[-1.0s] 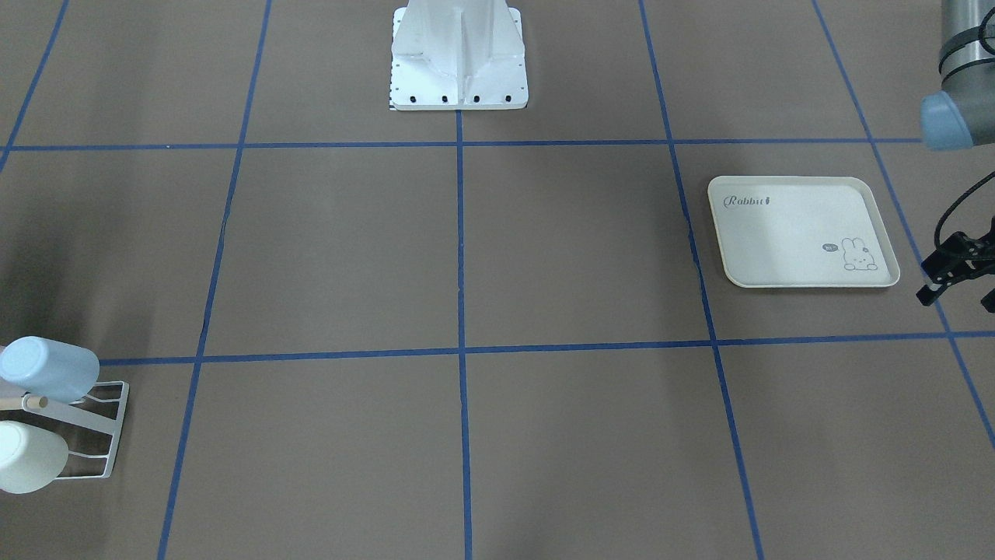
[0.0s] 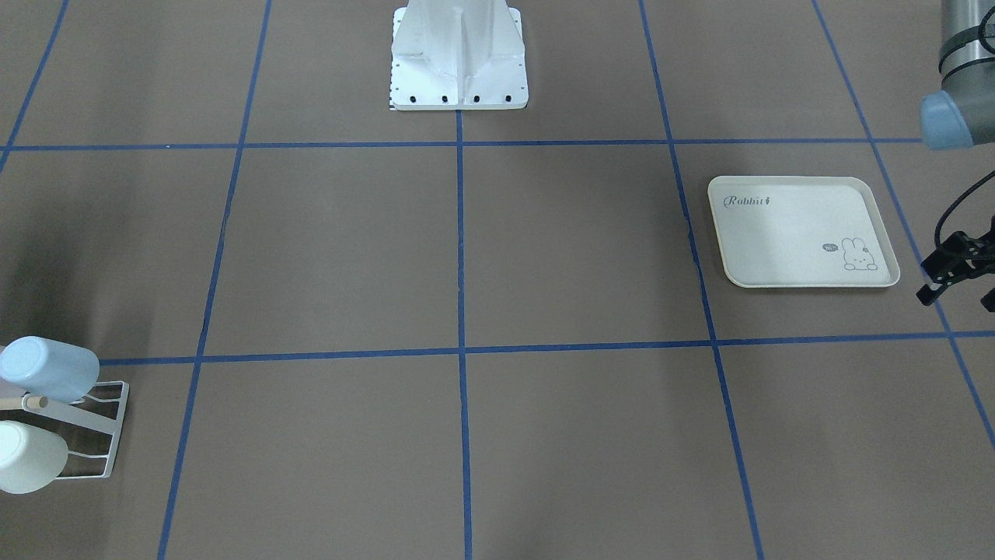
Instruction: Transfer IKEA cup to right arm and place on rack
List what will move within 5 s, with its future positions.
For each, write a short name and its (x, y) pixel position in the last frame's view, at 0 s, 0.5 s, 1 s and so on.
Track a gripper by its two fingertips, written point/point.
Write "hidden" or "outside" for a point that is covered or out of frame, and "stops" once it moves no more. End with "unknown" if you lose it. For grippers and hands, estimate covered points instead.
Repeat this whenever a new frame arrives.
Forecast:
robot's left gripper: (983, 307)/(924, 301) (986, 306)/(925, 299) outside/(979, 289) outside outside outside stops

